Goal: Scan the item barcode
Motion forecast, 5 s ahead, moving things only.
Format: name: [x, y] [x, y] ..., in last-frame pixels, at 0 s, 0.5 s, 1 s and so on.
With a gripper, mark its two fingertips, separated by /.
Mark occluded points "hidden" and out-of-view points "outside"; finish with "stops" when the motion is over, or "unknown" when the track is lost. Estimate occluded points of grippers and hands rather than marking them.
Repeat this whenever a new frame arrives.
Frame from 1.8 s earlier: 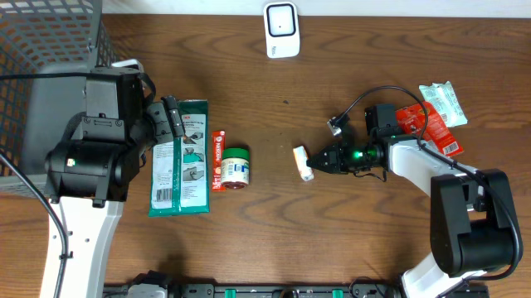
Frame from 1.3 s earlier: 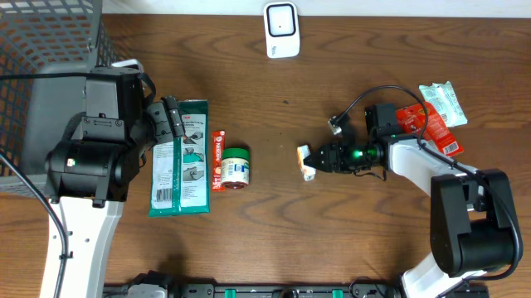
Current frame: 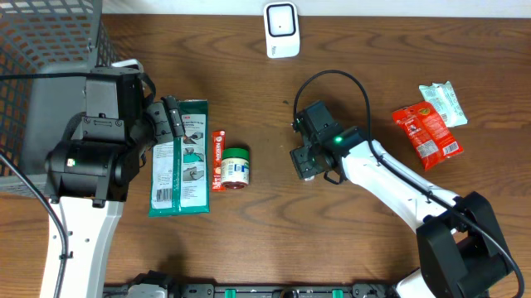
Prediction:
small orange and white packet: [306, 163] [306, 163] [306, 163] [309, 147] [313, 88] [285, 40] hidden hidden [319, 34] [338, 70] [369, 125]
robot's right gripper: [297, 164]/[319, 156] [302, 165]/[312, 162] [302, 165]/[311, 161] [307, 153]/[309, 152] [319, 85]/[322, 84] [285, 37]/[287, 37] [284, 23]/[286, 23] [283, 26]/[285, 26] [293, 36]/[296, 37] [349, 65]/[352, 66] [366, 123]/[368, 123]

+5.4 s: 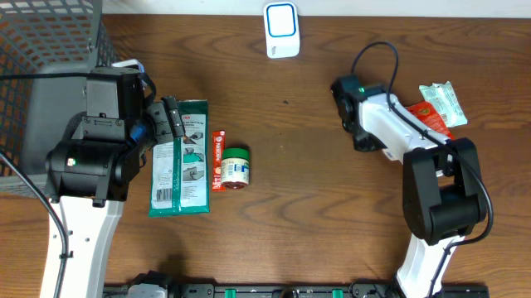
small orange and white packet: [390, 147] [397, 150] [395, 149] [398, 149] [409, 151] stops
red snack bag: [427, 135] [430, 135] [430, 135] [431, 135] [438, 136] stops
robot's right gripper: [389, 142]/[391, 142] [392, 151]/[420, 145] [364, 147]/[377, 146] [369, 148]/[377, 147] [386, 144]/[397, 145] [340, 143]/[363, 145] [252, 146]/[282, 143] [227, 124]/[265, 122] [216, 153]/[252, 148] [216, 155]/[250, 155] [220, 158]/[250, 159]

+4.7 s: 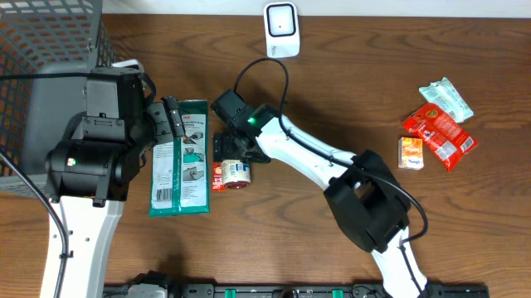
jar with green lid: [236, 168] [243, 167] [250, 167] [260, 149] [275, 135] [285, 135] [280, 133] [274, 132] [275, 135] [276, 138] [278, 140]
robot's right gripper: [218, 156]/[251, 157] [223, 160]/[249, 160] [235, 159]/[257, 158] [244, 139]/[267, 135] [259, 116]/[285, 110] [276, 128]/[303, 121] [264, 125]/[288, 118] [262, 131]/[284, 124] [261, 131]/[285, 123] [254, 132]/[291, 120] [276, 126]/[317, 116]

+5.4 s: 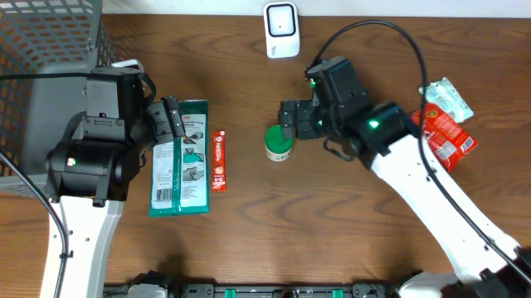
jar with green lid: [279, 142] [279, 143] [279, 143] [286, 149] [293, 156] [293, 156] [293, 156] [293, 156] [292, 154] [291, 150] hidden
robot's right gripper: [278, 118]/[320, 116] [257, 142]/[293, 139] [267, 141]/[292, 139] [276, 151]/[297, 143] [275, 154]/[311, 139] [276, 158]/[310, 146] [279, 160]/[309, 149] [281, 162]/[307, 152] [281, 162]/[305, 153] [279, 152]/[302, 144] [269, 105]/[295, 97]

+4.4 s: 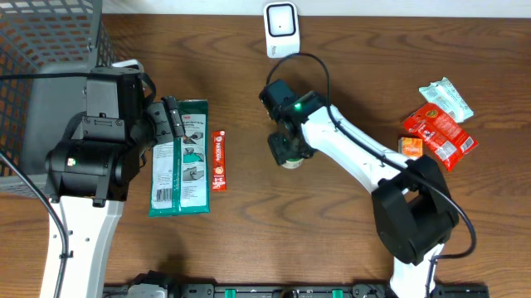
jar with green lid: [291, 150] hidden [268, 55] hidden hidden hidden [280, 12] [283, 10] hidden hidden [359, 127]
robot's right gripper: [280, 156]/[302, 148] [273, 121]/[299, 113] [257, 66]/[283, 60] [274, 28]/[301, 23] outside outside [269, 3]/[292, 2] outside [289, 4]/[315, 1] [328, 88]/[355, 85] [347, 131]/[371, 131]

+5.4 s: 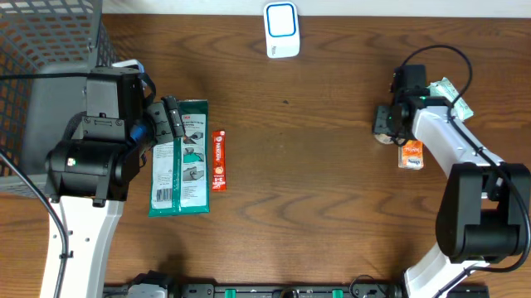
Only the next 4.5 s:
jar with green lid: [387, 127] [396, 124] stops
red Nescafe stick sachet: [218, 161] [218, 161] [218, 161] [218, 161] [218, 161] [218, 161] [232, 157] [245, 155] [246, 155] hidden
robot's right gripper: [379, 124]/[402, 128] [382, 124]/[419, 132] [364, 101]/[404, 104] [274, 133]/[292, 128] [210, 159]/[221, 154] [202, 167]/[216, 160] [220, 165]/[230, 160] [242, 152]/[259, 145] [238, 157]/[254, 149] [249, 163]/[249, 162]

